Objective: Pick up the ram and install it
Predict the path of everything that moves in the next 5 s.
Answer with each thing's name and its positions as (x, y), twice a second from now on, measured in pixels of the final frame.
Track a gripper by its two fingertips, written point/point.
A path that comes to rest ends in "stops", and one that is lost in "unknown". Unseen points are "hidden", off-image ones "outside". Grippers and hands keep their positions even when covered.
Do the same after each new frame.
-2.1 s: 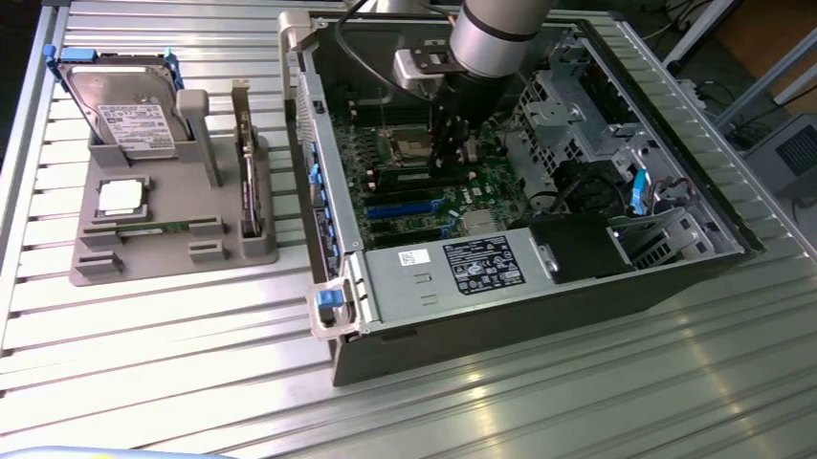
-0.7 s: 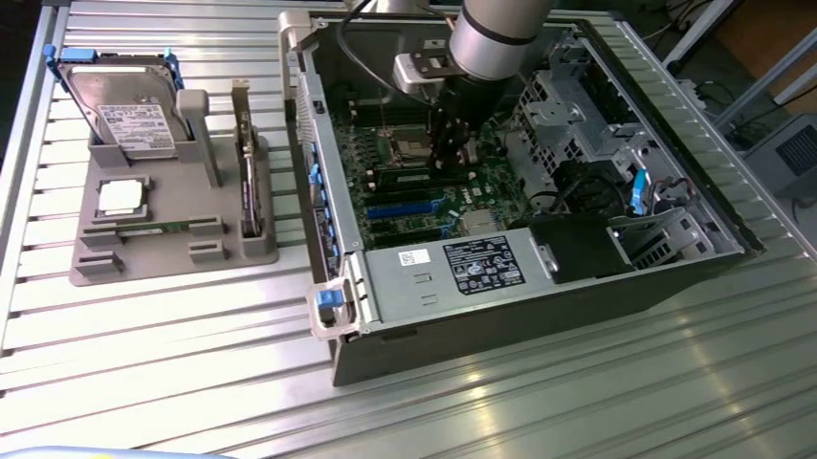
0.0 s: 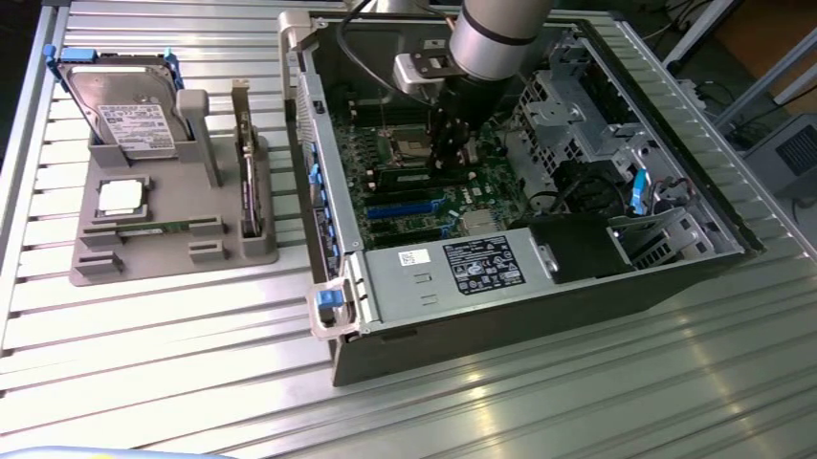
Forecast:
gripper: (429, 251)/(429, 253) (429, 245)/(430, 251) (431, 236)/(431, 237) (450, 236)/(450, 236) (467, 231)/(467, 232) (480, 229)/(480, 229) (490, 227)/(490, 227) (496, 216)/(496, 216) (498, 212)/(498, 212) (494, 213)/(494, 213) (488, 220)/(488, 220)

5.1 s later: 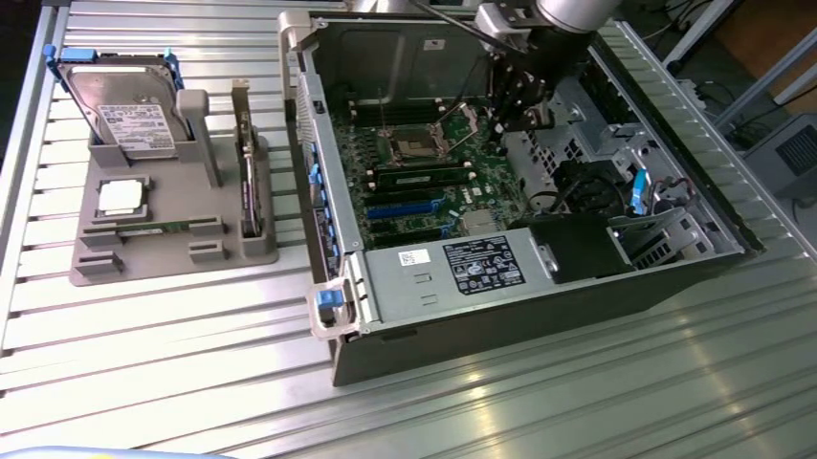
gripper: (486, 222)/(486, 222) (483, 230)/(483, 230) (478, 236)/(478, 236) (472, 242)/(472, 242) (468, 248)/(468, 248) (466, 251)/(466, 251) (465, 242)/(465, 243) (442, 242)/(442, 242) (421, 242)/(421, 242) (393, 244)/(393, 244) (389, 247)/(389, 247)

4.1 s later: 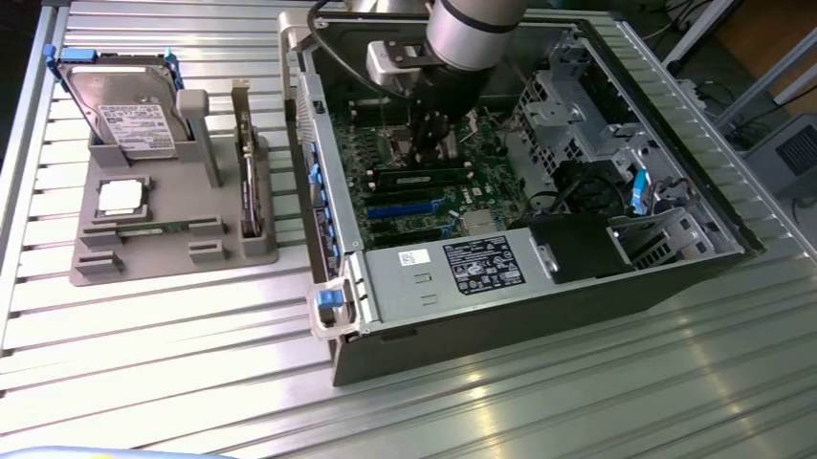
gripper: (411, 242)/(411, 242) (391, 244)/(391, 244) (389, 247)/(389, 247) (388, 252)/(388, 252) (388, 251)/(388, 251) (386, 247)/(386, 247) (378, 249)/(378, 249) (377, 254)/(377, 254) (377, 243)/(377, 243) (388, 243)/(388, 243) (409, 243)/(409, 243)

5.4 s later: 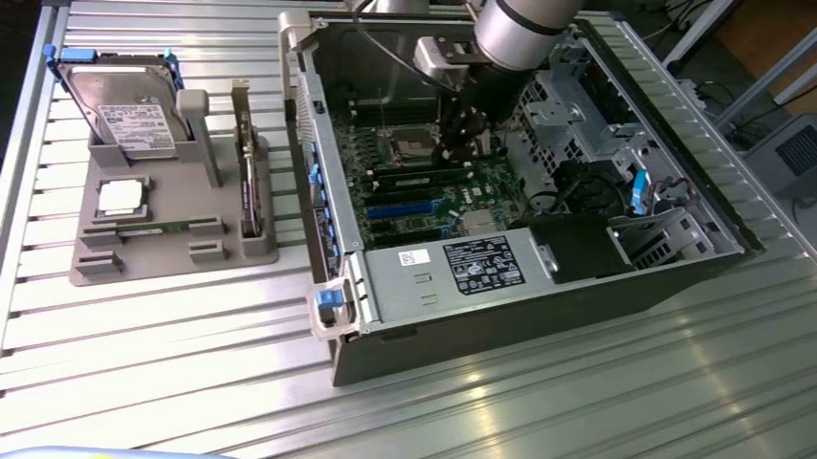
gripper: (429, 242)/(429, 243) (445, 242)/(445, 242) (466, 241)/(466, 241) (482, 239)/(482, 239) (491, 231)/(492, 231) (499, 220)/(499, 220) (504, 210)/(504, 210) (523, 210)/(523, 210) (527, 210)/(527, 210) (527, 210)/(527, 210) (518, 209)/(518, 209)

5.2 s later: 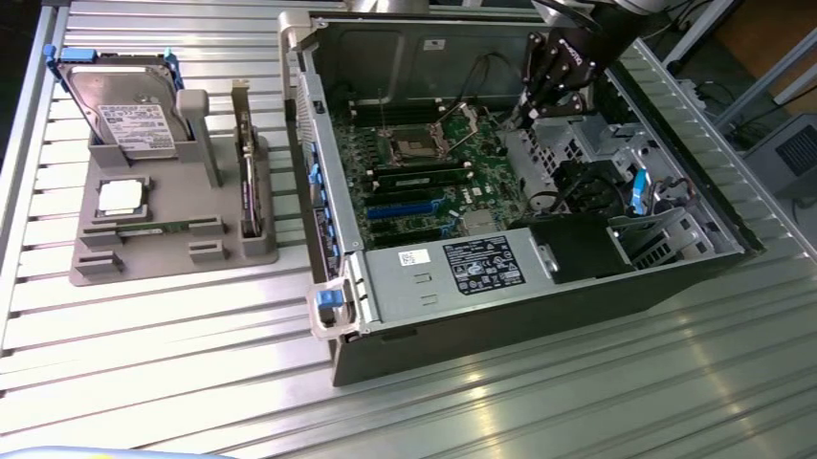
gripper: (517, 209)/(517, 209) (517, 209)/(517, 209) (523, 210)/(523, 210) (533, 211)/(533, 211) (525, 211)/(525, 211) (499, 211)/(499, 211) (488, 210)/(488, 211) stops

